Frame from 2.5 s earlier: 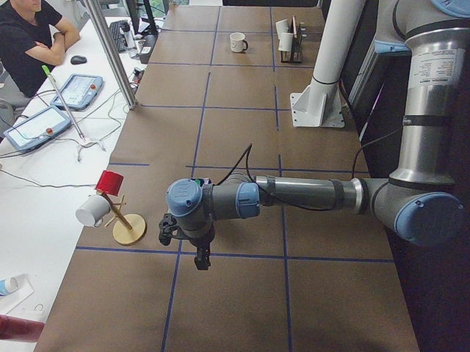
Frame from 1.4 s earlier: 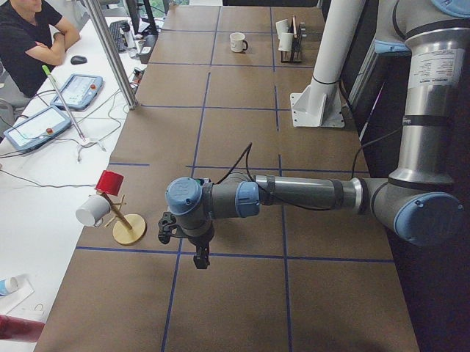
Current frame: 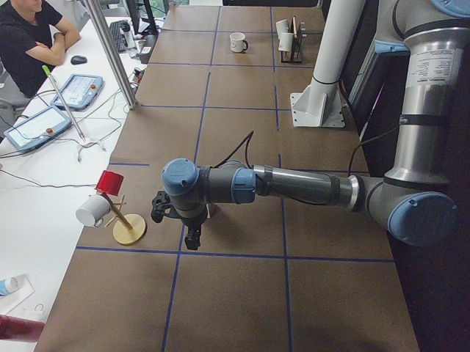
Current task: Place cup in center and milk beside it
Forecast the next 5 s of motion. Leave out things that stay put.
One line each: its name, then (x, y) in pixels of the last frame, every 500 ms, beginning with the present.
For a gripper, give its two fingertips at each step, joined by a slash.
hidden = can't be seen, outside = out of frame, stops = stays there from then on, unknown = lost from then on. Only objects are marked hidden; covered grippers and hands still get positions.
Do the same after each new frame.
white mug with black handle: (238, 43) (238, 43) (238, 43) (238, 43) (238, 43) (236, 41) (232, 39) (228, 46) (226, 64) (223, 82) (222, 92)
robot's left gripper: (198, 245)/(203, 219) (192, 238)/(198, 212) (190, 238)/(198, 212) (190, 234)/(197, 208) (189, 231)/(197, 205) (189, 226)/(195, 201) (188, 223)/(194, 197) (187, 218)/(194, 192) (187, 216)/(195, 190) stops
robot's right gripper: (233, 7)/(233, 2) (235, 22)/(236, 17) (239, 34)/(240, 28) (238, 40)/(239, 34) (239, 43)/(239, 38) (238, 41)/(238, 40) (235, 32)/(235, 31) (232, 46)/(232, 45) (227, 72)/(227, 72) (227, 85)/(227, 84) (226, 92)/(226, 91)

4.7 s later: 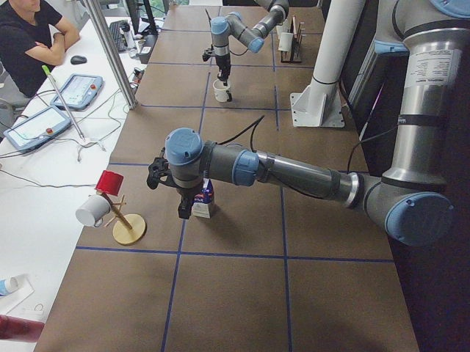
robot's left gripper: (188, 214)/(195, 189) (188, 214)/(195, 189) (188, 203)/(196, 178) (195, 180)/(204, 158) (197, 175)/(208, 155) (196, 180)/(206, 161) (189, 186)/(198, 167) (187, 190)/(196, 170) (185, 193)/(194, 173) (187, 193)/(195, 174) (187, 198)/(195, 179)
robot's right gripper: (227, 88)/(227, 88) (226, 93)/(226, 92) (225, 93)/(227, 89) (219, 80)/(225, 73) (213, 62)/(219, 56) (212, 48)/(217, 41) (210, 38)/(215, 32) (210, 30)/(214, 24) (210, 23)/(214, 16) (209, 19)/(213, 12) (209, 17)/(213, 10)

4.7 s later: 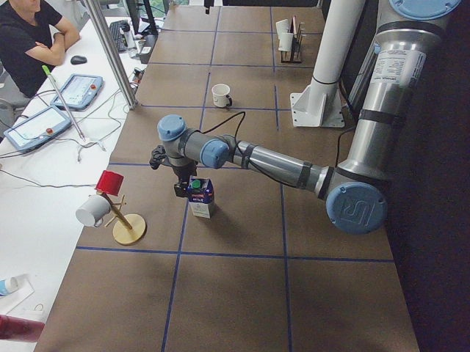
blue and white milk carton: (201, 198) (201, 198) (201, 198) (203, 178) (206, 152) (209, 126) (212, 108) (216, 101) (219, 100) stops
robot's left gripper: (186, 197)/(195, 177) (187, 198)/(195, 179) (191, 197)/(197, 180) (196, 186)/(199, 178) (198, 156)/(200, 149) (200, 121)/(201, 115) (208, 102)/(207, 96) (213, 96)/(213, 90) (215, 93)/(216, 87) stops
robot's right gripper: (209, 17)/(213, 10) (209, 17)/(213, 10) (209, 17)/(214, 10) (210, 16)/(214, 9) (215, 15)/(217, 8) (224, 8)/outside (230, 2)/outside stops

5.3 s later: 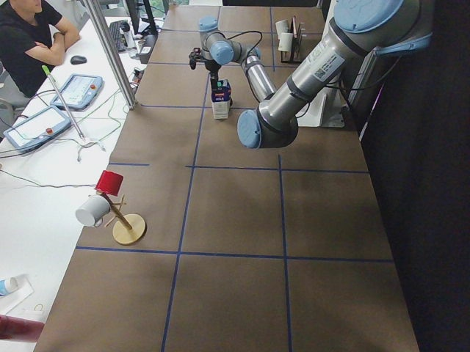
robot's left gripper: (216, 94)/(217, 82) (216, 92)/(217, 79) (210, 90)/(213, 78) (208, 116)/(214, 102) (205, 156)/(213, 138) (190, 215)/(199, 191) (194, 253)/(202, 227) (200, 263)/(207, 237) (213, 262)/(218, 235) stops
robot's right gripper: (230, 2)/outside (230, 2)/outside (230, 3)/outside (230, 3)/outside (232, 4)/outside (238, 3)/outside (242, 1)/outside (241, 1)/outside (237, 2)/outside stops

